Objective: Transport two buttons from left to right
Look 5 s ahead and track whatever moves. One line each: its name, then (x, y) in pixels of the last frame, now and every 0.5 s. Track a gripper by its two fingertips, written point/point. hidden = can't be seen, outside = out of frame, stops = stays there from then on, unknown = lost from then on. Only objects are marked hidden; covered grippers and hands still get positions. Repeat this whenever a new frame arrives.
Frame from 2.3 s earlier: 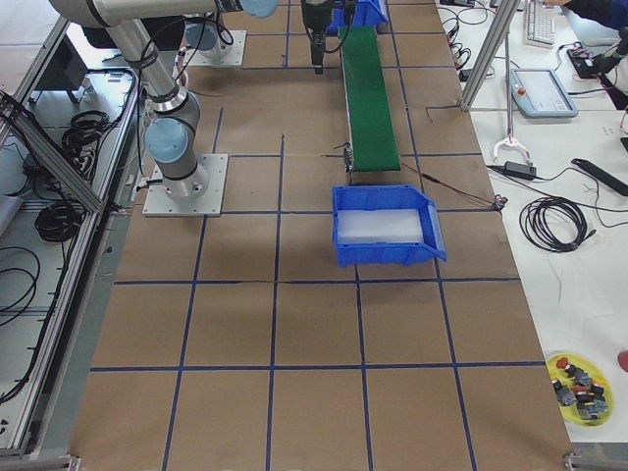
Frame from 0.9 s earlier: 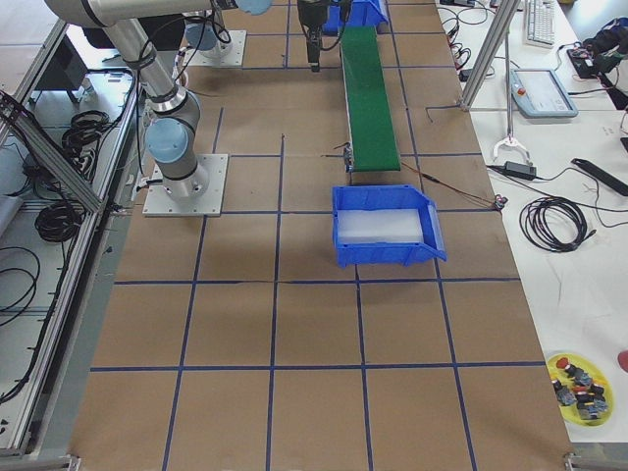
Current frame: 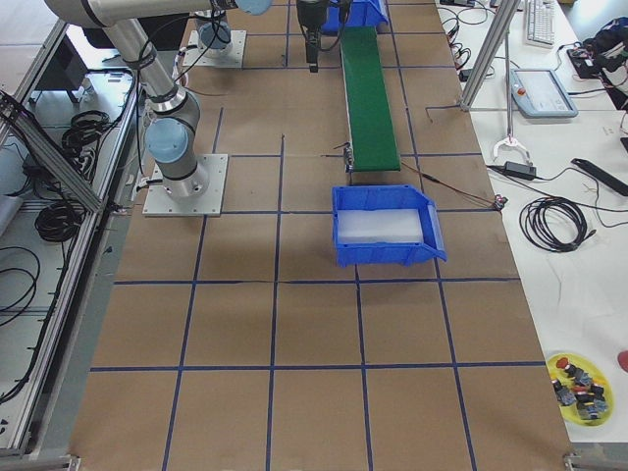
robot's left gripper: outside outside outside outside (329, 1)/(330, 10) (330, 10)/(331, 19) (329, 15)/(330, 24) (329, 17)/(330, 23) (331, 14)/(331, 18) (334, 1)/(334, 5) outside

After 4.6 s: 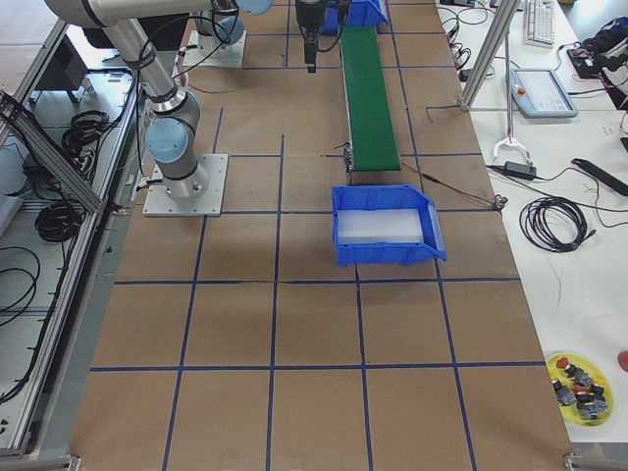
yellow-capped push button: hidden hidden hidden hidden hidden (361, 40) (361, 42) (362, 45) (362, 49) (363, 53) (363, 57)
robot's left gripper: outside outside outside (364, 18)/(364, 23) (361, 36)/(361, 42) (359, 44)/(358, 50) (361, 36)/(361, 47) (364, 14)/(364, 26) outside/(362, 8) outside outside

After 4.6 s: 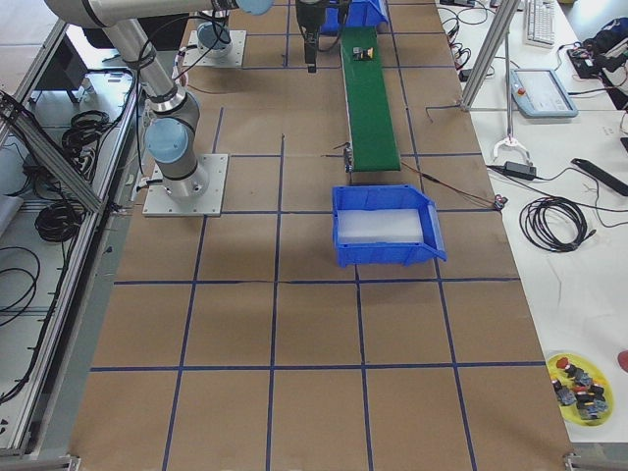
yellow-capped push button: (363, 54) (363, 57) (364, 61) (364, 64) (365, 68) (365, 71) (366, 75) (367, 79) (367, 82) (368, 86) (368, 90)
robot's left gripper: outside outside outside outside (352, 2)/(352, 12) (352, 7)/(353, 17) (352, 8)/(353, 18) (354, 10)/(354, 19) (355, 12)/(356, 17) (356, 3)/(357, 7) outside
robot's right gripper: (315, 52)/(312, 72) (315, 53)/(312, 72) (316, 53)/(313, 72) (317, 53)/(314, 73) (326, 61)/(322, 80) (341, 68)/(336, 87) stops

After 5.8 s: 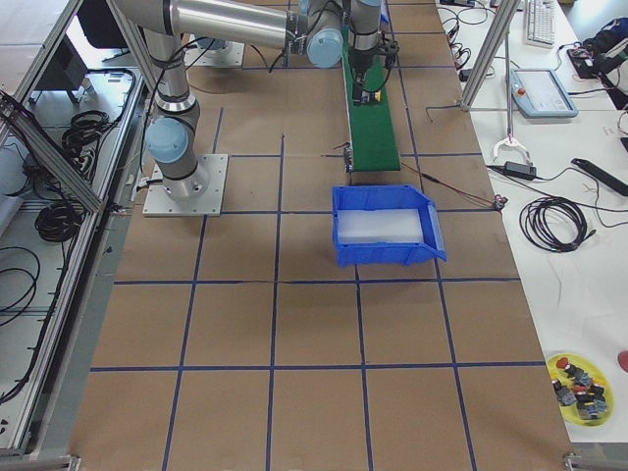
yellow-capped push button: (370, 96) (371, 101) (371, 105) (372, 109) (372, 114) (373, 118) (374, 120) (383, 121) (383, 157) (383, 193) (377, 209)
robot's left gripper: outside (362, 16)/(362, 22) (364, 34)/(363, 39) (364, 37)/(364, 43) (367, 28)/(366, 40) (360, 11)/(360, 23) outside/(343, 8) outside/(329, 4) stops
robot's right gripper: (362, 87)/(358, 106) (374, 93)/(371, 112) (373, 94)/(370, 113) (374, 101)/(372, 120) (378, 102)/(376, 121) (375, 110)/(374, 128) (373, 117)/(373, 127) (382, 117)/(384, 125) (390, 143)/(393, 153) (384, 191)/(386, 203) (378, 206)/(380, 217)

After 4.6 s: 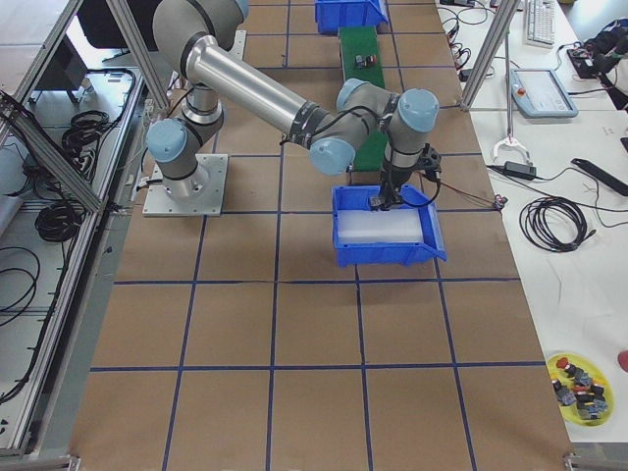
yellow-capped push button: (383, 202) (375, 211) (367, 221) (362, 226) (358, 228) stops
red-capped push button: (365, 61) (365, 64) (366, 68) (367, 71) (368, 74) (368, 78) (369, 82) (369, 86) (370, 90) (371, 94) (371, 98)
robot's right gripper: (383, 197)/(386, 209) (375, 209)/(376, 219) (368, 218)/(368, 229) (362, 224)/(362, 235) (358, 225)/(358, 237) (362, 216)/(363, 241) (374, 202)/(375, 228) (383, 157)/(386, 181) (372, 96)/(370, 116) (360, 65)/(358, 82) (358, 65)/(357, 82)

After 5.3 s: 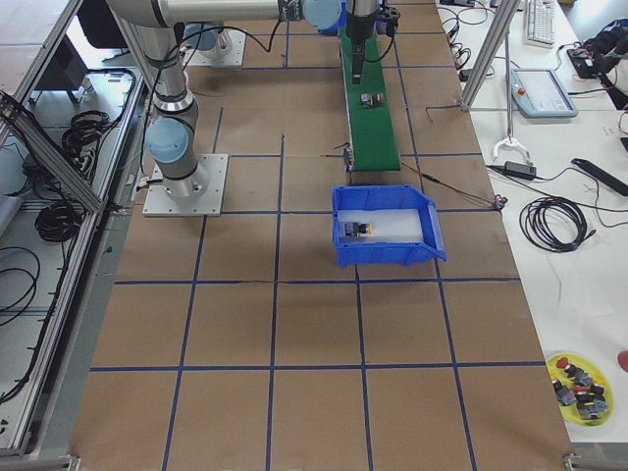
red-capped push button: (372, 100) (373, 104) (373, 108) (374, 112) (374, 116) (375, 121) (375, 124) (377, 126) (386, 140) (401, 170) (414, 195)
robot's right gripper: (357, 66)/(356, 83) (355, 68)/(354, 85) (356, 78)/(355, 95) (367, 90)/(366, 109) (374, 97)/(374, 117) (375, 108)/(376, 126) (372, 116)/(372, 133) (367, 126)/(367, 134) (378, 125)/(378, 133) (392, 158)/(394, 169) (405, 198)/(409, 210)

